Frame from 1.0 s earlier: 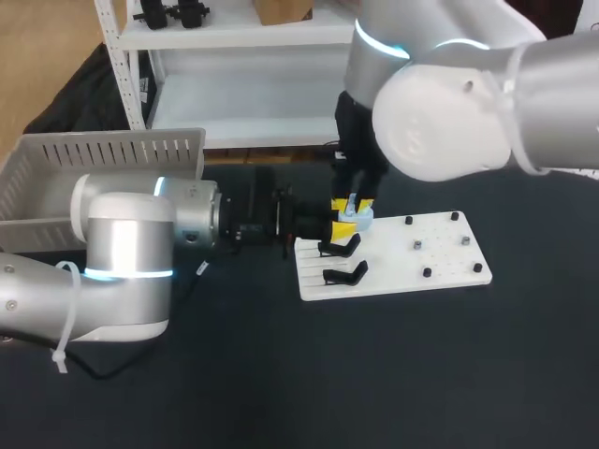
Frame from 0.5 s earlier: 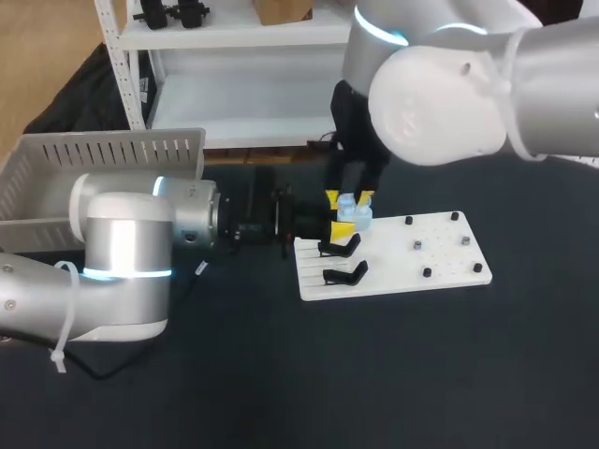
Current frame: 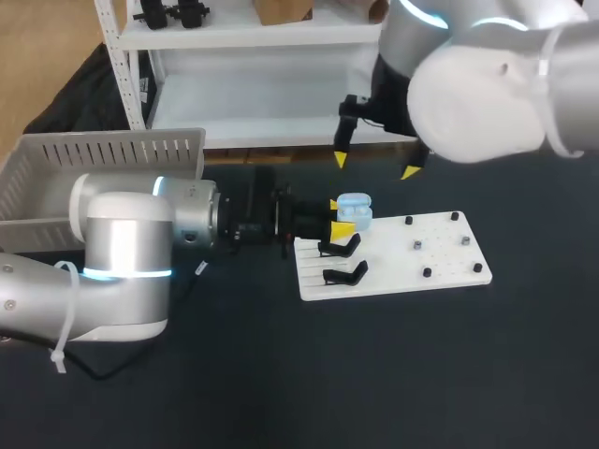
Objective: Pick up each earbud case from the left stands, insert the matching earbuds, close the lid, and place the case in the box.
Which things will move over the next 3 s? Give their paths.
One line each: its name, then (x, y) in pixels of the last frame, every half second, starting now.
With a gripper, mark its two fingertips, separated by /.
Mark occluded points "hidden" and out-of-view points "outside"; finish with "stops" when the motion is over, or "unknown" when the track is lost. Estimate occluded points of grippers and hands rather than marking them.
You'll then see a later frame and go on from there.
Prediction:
light blue earbud case: (355, 213) (355, 213) (355, 216) (337, 198) (303, 173) (224, 146) (179, 141)
robot's left gripper: (353, 215)/(353, 226) (353, 215)/(353, 226) (353, 215)/(353, 226) (353, 215)/(353, 226) (300, 167)/(302, 178) (217, 138)/(223, 148) (163, 140)/(172, 147)
robot's right gripper: (346, 164)/(402, 175) (359, 183)/(415, 193) (366, 197)/(424, 206) (358, 166)/(415, 176) (384, 168)/(440, 183) stops

